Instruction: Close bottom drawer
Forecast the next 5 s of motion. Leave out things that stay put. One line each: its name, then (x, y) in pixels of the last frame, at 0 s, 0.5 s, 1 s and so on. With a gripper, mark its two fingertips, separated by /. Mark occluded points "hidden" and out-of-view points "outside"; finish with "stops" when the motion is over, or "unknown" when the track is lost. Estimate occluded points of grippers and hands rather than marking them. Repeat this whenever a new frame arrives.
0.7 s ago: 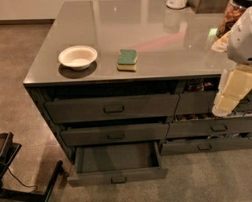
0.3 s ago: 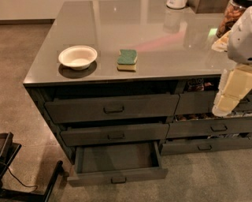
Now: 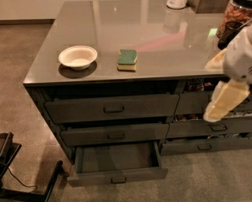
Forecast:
robot gripper with yellow fingers: (206, 67)/(207, 119) (183, 117)/(182, 135) (172, 133)/(172, 136) (172, 138)/(172, 141) (167, 155)/(166, 157) (156, 160)/(155, 162) (148, 164)/(148, 166) (147, 168)/(147, 170) (145, 175)/(145, 177) (144, 181)/(144, 183) (142, 185)/(142, 187)

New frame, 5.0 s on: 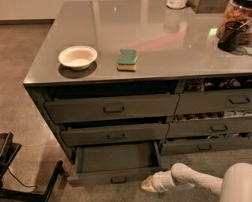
dark gray drawer with handle: (117, 164) (117, 164) (117, 164) (117, 164) (117, 164) (117, 162) (117, 160) (117, 157) (117, 155) (116, 153) (116, 152)
robot gripper with yellow fingers: (142, 185)/(142, 187) (141, 185)/(141, 187) (140, 183)/(140, 185) (139, 180)/(139, 182) (138, 178)/(138, 180) (138, 176)/(138, 178) (137, 171)/(137, 173) (137, 165)/(136, 167) (136, 161)/(135, 163) (134, 156)/(134, 158) (134, 154)/(133, 156)

